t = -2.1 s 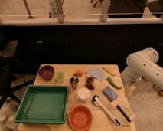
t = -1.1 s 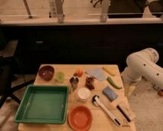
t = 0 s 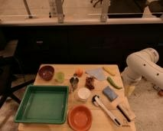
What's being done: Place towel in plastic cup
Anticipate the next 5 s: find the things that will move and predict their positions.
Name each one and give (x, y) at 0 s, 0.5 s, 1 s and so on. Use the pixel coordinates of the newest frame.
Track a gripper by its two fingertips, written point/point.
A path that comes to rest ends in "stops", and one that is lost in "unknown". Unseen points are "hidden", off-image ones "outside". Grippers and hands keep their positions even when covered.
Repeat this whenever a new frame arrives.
robot's right gripper: (126, 95)/(121, 77) (125, 95)/(120, 76) (120, 91)/(114, 73) (115, 85)/(108, 68) (108, 81)/(101, 66) (106, 81)/(98, 66) (107, 83)/(99, 67) (107, 83)/(100, 68) (106, 81)/(100, 67) (103, 80)/(97, 67) (102, 80)/(95, 68)

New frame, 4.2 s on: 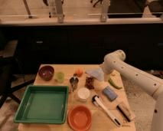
robot's right gripper: (105, 81)/(99, 67) (102, 80)/(96, 67) (102, 81)/(95, 69) (102, 81)/(96, 69) (102, 81)/(96, 69) (102, 81)/(96, 69) (103, 81)/(96, 68) (101, 79)/(95, 67) (100, 78)/(95, 68) (98, 74)/(97, 72) (98, 74)/(98, 73)

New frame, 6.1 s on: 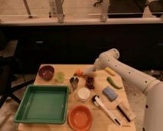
light blue towel: (91, 70) (91, 70) (89, 66) (85, 63) (79, 62) (73, 64) (68, 68) (65, 69) (62, 68) (59, 68) (58, 70)
robot's right gripper: (95, 69)/(95, 68) (95, 69)/(95, 68) (94, 66)/(94, 65) (89, 61)/(89, 60) (83, 61)/(83, 61) (76, 62)/(75, 62) (70, 65)/(69, 65) (69, 66)/(68, 66) (68, 66)/(67, 65) (63, 65)/(62, 64) (61, 66)/(61, 66)

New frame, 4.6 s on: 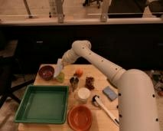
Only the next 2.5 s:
light blue towel: (59, 68) (58, 70) (57, 73) (58, 75) stops
robot's right gripper: (62, 65)/(61, 65) (61, 67)/(60, 67) (60, 69)/(60, 69) (61, 71)/(60, 71) (63, 73)/(59, 71) (66, 75)/(55, 69)

